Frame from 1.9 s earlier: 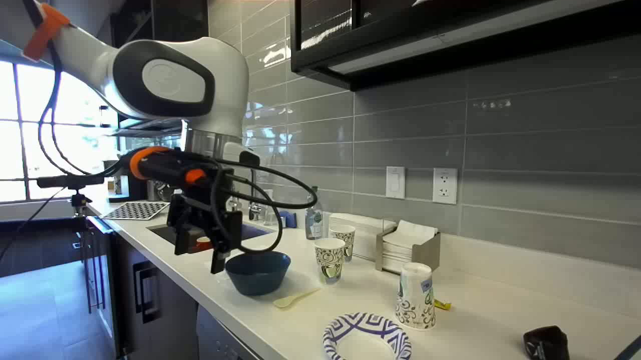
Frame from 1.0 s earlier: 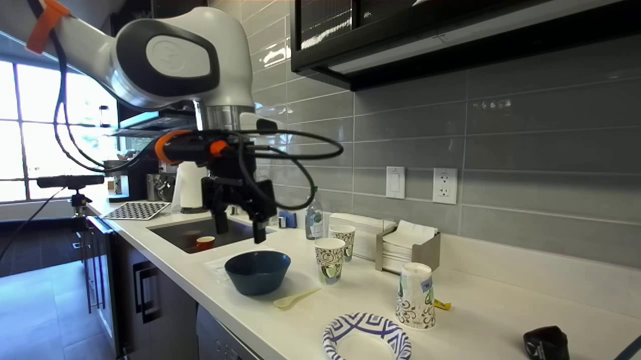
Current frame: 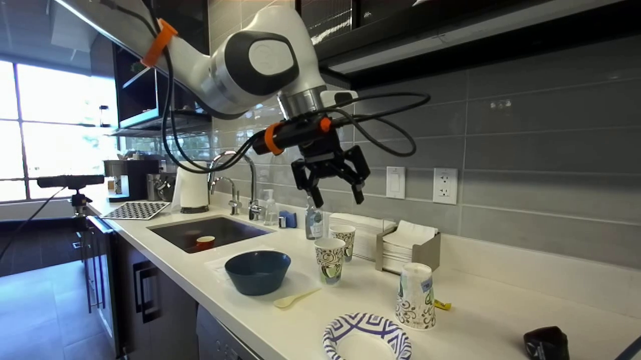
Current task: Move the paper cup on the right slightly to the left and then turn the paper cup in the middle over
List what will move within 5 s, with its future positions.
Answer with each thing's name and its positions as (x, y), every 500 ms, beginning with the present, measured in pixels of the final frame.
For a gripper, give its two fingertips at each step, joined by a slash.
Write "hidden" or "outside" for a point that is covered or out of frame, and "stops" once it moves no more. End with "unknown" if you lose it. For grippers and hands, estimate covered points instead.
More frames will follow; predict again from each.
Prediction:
gripper: (360, 201)/(322, 205) (361, 200)/(323, 204) (378, 209)/(339, 212) (397, 228)/(357, 229) (411, 240)/(371, 238) (422, 246)/(382, 244) (427, 261)/(386, 257) (428, 267)/(388, 262) (437, 268)/(397, 262) (438, 274)/(399, 267) (434, 277)/(406, 272)

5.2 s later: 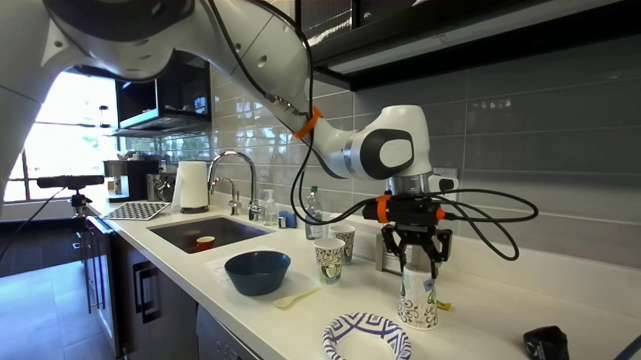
patterned paper cup: (418, 297) (406, 287) (402, 286) (397, 287) stops
gripper: (434, 276)/(406, 271) (422, 268)/(396, 263) (414, 266)/(389, 261) (413, 269)/(389, 263) (412, 261)/(379, 254) (396, 242)/(365, 236) (359, 241)/(333, 235) (357, 244)/(331, 237) (347, 246)/(323, 238) (344, 254)/(324, 244) (351, 265)/(333, 255)

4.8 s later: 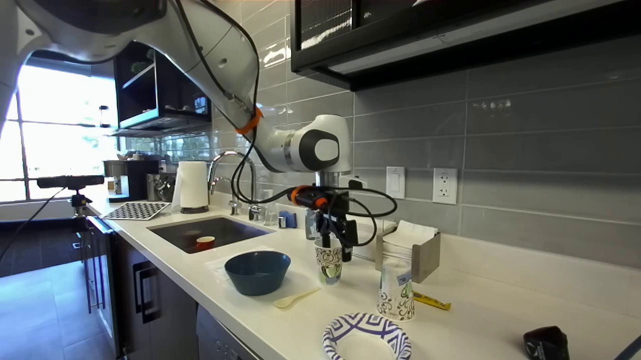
patterned paper cup: (330, 260) (331, 262) (330, 272) (326, 287) (333, 290) (340, 290) stops
gripper: (346, 260)/(327, 249) (356, 269)/(338, 260) (357, 273)/(338, 267) (346, 270)/(327, 268) (342, 256)/(320, 255) (341, 244)/(312, 245) (341, 245)/(312, 246) (339, 260)/(306, 260) (350, 259)/(317, 260) (357, 264)/(324, 265) (361, 270)/(329, 271)

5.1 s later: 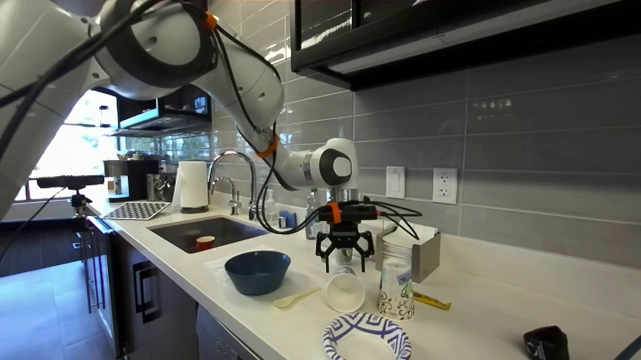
patterned paper cup: (345, 290) (346, 290) (347, 290) (349, 287) (347, 272) (346, 254) (343, 254) (342, 251) (345, 243) (349, 250) (350, 256)
gripper: (362, 271)/(329, 272) (365, 276)/(332, 275) (361, 281)/(333, 279) (359, 280)/(337, 279) (359, 262)/(337, 260) (361, 243)/(341, 241) (361, 242)/(341, 239) (359, 236)/(340, 233) (363, 229)/(344, 226) (367, 237)/(348, 233) (372, 239)/(353, 234)

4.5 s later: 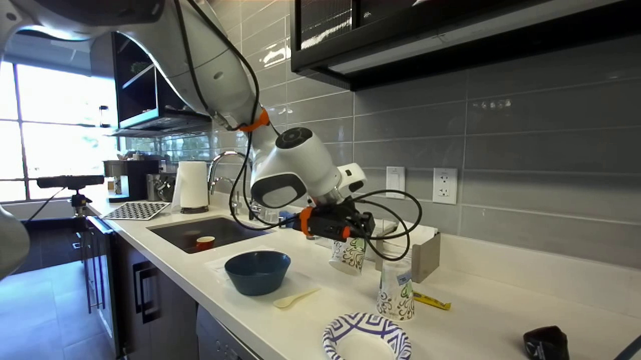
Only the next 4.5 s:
patterned paper cup: (349, 250) (350, 256) (351, 262) (351, 271) (345, 279) stops
gripper: (367, 237)/(348, 233) (372, 239)/(353, 234) (373, 252)/(354, 246) (369, 253)/(348, 247) (368, 245)/(339, 238) (357, 237)/(328, 232) (349, 234)/(321, 231) (356, 223)/(329, 220) (360, 205)/(334, 201) (352, 178)/(324, 177)

